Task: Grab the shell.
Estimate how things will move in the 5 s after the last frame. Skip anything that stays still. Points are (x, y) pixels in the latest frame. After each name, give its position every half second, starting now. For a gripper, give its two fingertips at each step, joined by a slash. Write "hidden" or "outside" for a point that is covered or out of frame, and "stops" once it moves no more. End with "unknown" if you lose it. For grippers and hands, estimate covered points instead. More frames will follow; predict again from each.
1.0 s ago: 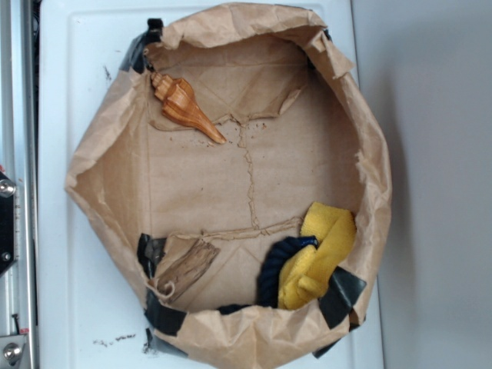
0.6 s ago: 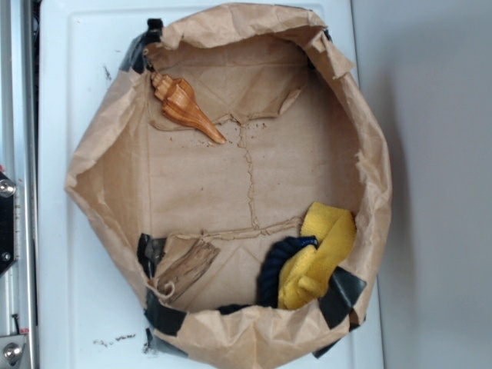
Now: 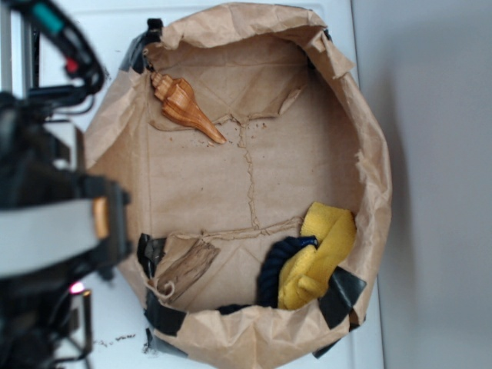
black robot gripper: (35, 284)/(35, 196) (136, 172)/(161, 94) (185, 143)/(217, 75) (153, 136)/(188, 71) (121, 130)/(158, 67) (144, 123)/(182, 72) (238, 85)/(301, 96) (196, 101)/(253, 101) (176, 123)/(214, 86) (168, 132)/(199, 82) (170, 131)/(200, 84)

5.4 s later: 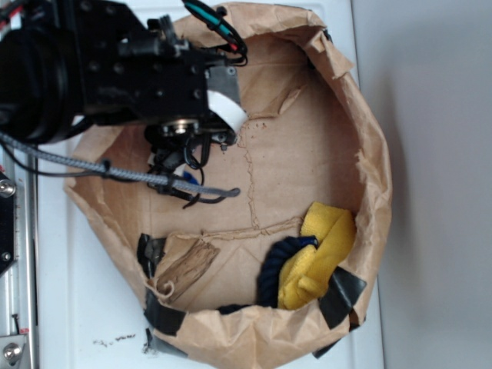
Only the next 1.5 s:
black robot gripper: (171, 131)/(201, 86) (171, 128)/(198, 90) (172, 125)/(195, 93) (172, 123)/(192, 96)

